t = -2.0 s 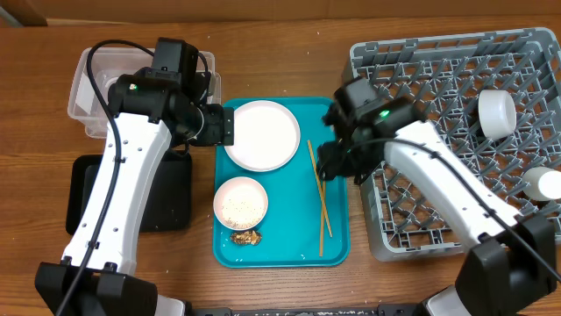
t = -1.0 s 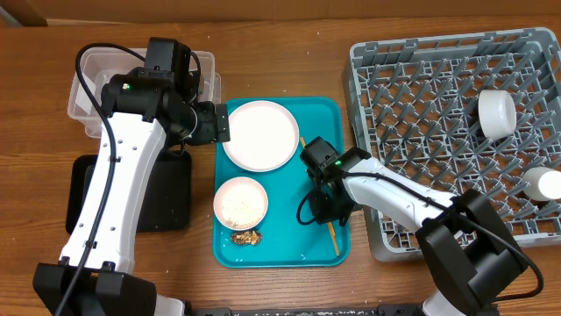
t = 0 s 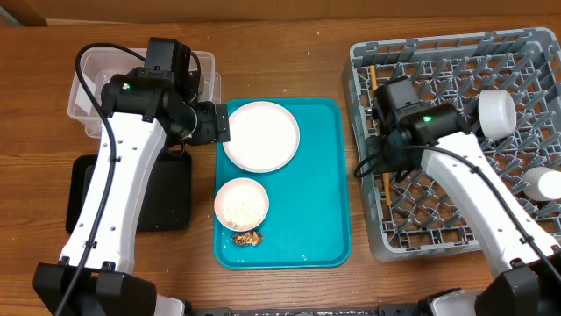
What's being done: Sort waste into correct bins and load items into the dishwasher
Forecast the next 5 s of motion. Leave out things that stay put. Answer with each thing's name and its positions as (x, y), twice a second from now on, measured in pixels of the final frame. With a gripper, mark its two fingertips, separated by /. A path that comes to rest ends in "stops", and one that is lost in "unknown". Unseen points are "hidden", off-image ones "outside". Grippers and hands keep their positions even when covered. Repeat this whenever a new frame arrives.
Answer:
wooden chopstick: (379, 124) (377, 146) (383, 165) (385, 173) stops
wooden chopstick: (381, 147) (380, 169) (385, 177) stops
small pink bowl: (241, 204) (241, 204) (241, 204) (241, 204) (241, 204) (241, 204) (241, 204) (235, 195) (208, 171) (160, 166) (157, 167)
white rice: (242, 211) (242, 211) (242, 211) (242, 211) (242, 211) (242, 211) (242, 211) (236, 202) (208, 180) (155, 180) (147, 199)
robot's left gripper: (184, 137)/(227, 131) (184, 137)/(227, 131) (196, 139)/(239, 136) (235, 184)/(273, 190) (255, 201)/(282, 209) (262, 207)/(273, 210) (262, 212)/(268, 213) (262, 209)/(262, 209) (233, 175)/(233, 175) (176, 153)/(176, 153) (152, 154)/(152, 153)
robot's right gripper: (384, 161)/(385, 161) (382, 181)/(385, 181) (402, 138)/(421, 139) (431, 136)/(459, 146) stops

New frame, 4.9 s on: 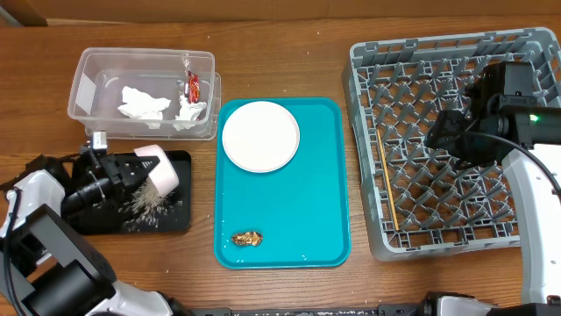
small pink bowl: (158, 170) (153, 154) (153, 154) (184, 160) (289, 169) (290, 179) (292, 182) (293, 183) (293, 183) (296, 182) (305, 166)
white rice: (146, 201) (148, 192) (148, 192) (148, 192) (147, 187) stops
robot's left gripper: (159, 160)/(159, 160) (146, 144)/(146, 144) (145, 143)/(145, 143) (181, 149)/(181, 149) (306, 177)/(306, 177) (308, 188)/(315, 191) (280, 160)/(305, 168) (222, 156)/(250, 151) (195, 155)/(228, 149) (209, 196)/(237, 194) (222, 228)/(252, 229)
robot's right gripper: (430, 136)/(458, 146) (430, 136)/(458, 146) (430, 136)/(458, 146) (430, 136)/(458, 146) (430, 136)/(458, 146) (430, 136)/(458, 146) (423, 136)/(451, 145) (337, 152)/(366, 151) (314, 180)/(336, 179) (322, 183)/(327, 182) (324, 183)/(324, 183)

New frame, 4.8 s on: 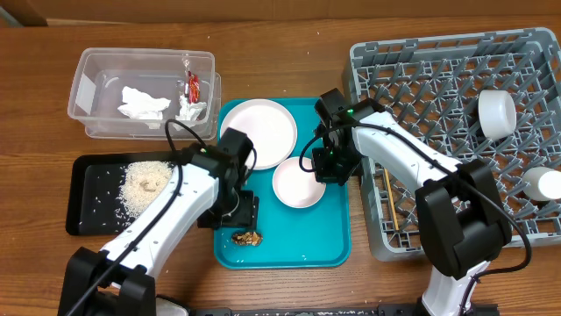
small pink bowl: (299, 182) (316, 136) (385, 101) (456, 78) (473, 76) (490, 79) (470, 84) (451, 90) hidden (424, 109) (424, 109)
robot's left gripper: (221, 224)/(251, 225) (222, 226)/(254, 228) (229, 240)/(265, 242) (234, 244)/(265, 243) (232, 241)/(264, 239) (233, 239)/(266, 237) (233, 238)/(266, 236) (233, 238)/(266, 236) (232, 239)/(266, 237) (231, 243)/(264, 241) (244, 249)/(248, 249)
robot's right gripper: (324, 183)/(324, 183) (329, 167)/(329, 167) (452, 92)/(452, 92) (489, 95)/(489, 96) (526, 79)/(526, 79) (500, 103)/(500, 103) (488, 105)/(488, 105) (462, 111)/(465, 112) (430, 128)/(451, 133) (461, 120)/(490, 138) (458, 121)/(487, 138)

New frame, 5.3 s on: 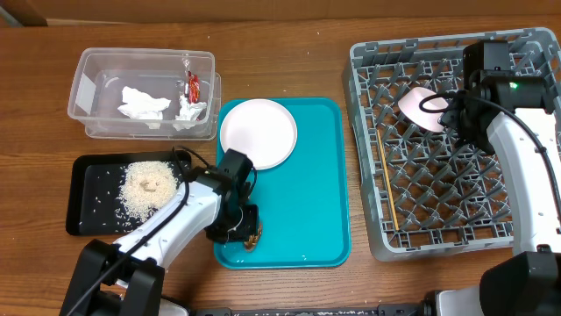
brown food scrap: (252, 236) (251, 240) (249, 241) (241, 249) (243, 247) (194, 201) (135, 189) (120, 197) (122, 202) stops
robot's left gripper: (247, 240)/(247, 240) (239, 227)/(257, 226) (235, 241)/(261, 241) (241, 247)/(254, 246) (244, 247)/(251, 247) (199, 186)/(207, 184) (111, 177)/(116, 173) (115, 193)/(120, 188) (118, 197)/(124, 192) (115, 205)/(131, 192) (148, 167)/(172, 157)
robot's right gripper: (458, 121)/(487, 138) (458, 121)/(487, 139) (458, 121)/(487, 139) (458, 122)/(487, 139) (458, 123)/(487, 141) (458, 124)/(487, 141) (457, 125)/(487, 141) (457, 125)/(487, 141) (457, 126)/(487, 142) (456, 124)/(486, 141) (355, 85)/(388, 88)

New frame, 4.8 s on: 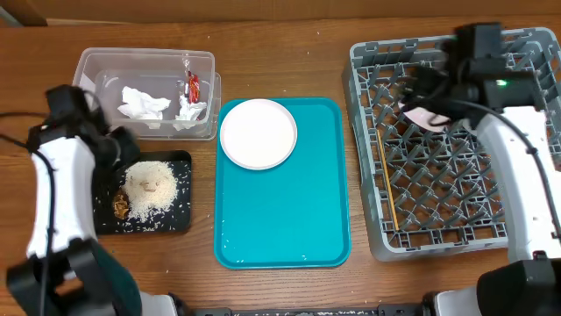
pale pink plate: (259, 134) (259, 134) (261, 136) (275, 147) (292, 128) (386, 56) (411, 63) (408, 73) (403, 78) stops
robot's left gripper: (120, 170)/(139, 156) (171, 176)/(198, 170) (172, 175)/(198, 169) (171, 175)/(198, 169) (171, 175)/(199, 169) (171, 175)/(199, 168) (171, 175)/(199, 168) (171, 175)/(199, 168) (171, 175)/(199, 168) (185, 161)/(221, 157) (179, 193)/(218, 188)
robot's right gripper: (408, 90)/(441, 101) (297, 115)/(326, 112) (291, 148)/(313, 147) (316, 150)/(318, 150) (326, 136)/(326, 136) (447, 53)/(448, 53) (463, 70)/(463, 70) (446, 82)/(447, 82) (414, 95)/(438, 99) (381, 94)/(425, 100) (386, 120)/(432, 128)

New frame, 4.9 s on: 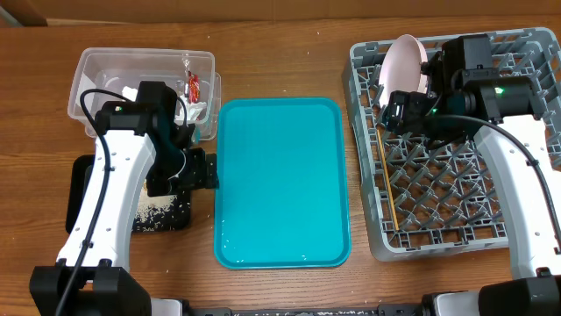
robot's left gripper: (181, 192)/(218, 186) (158, 184)/(207, 184) (145, 202)/(197, 203) stops
robot's right gripper: (385, 118)/(430, 126) (393, 140)/(439, 145) (406, 155)/(454, 162) (398, 158)/(444, 166) (406, 164)/(453, 171) (413, 172)/(460, 175) (413, 171)/(458, 169) (411, 175)/(455, 177) (411, 175)/(454, 177) (405, 178)/(451, 175) (401, 180)/(448, 174)

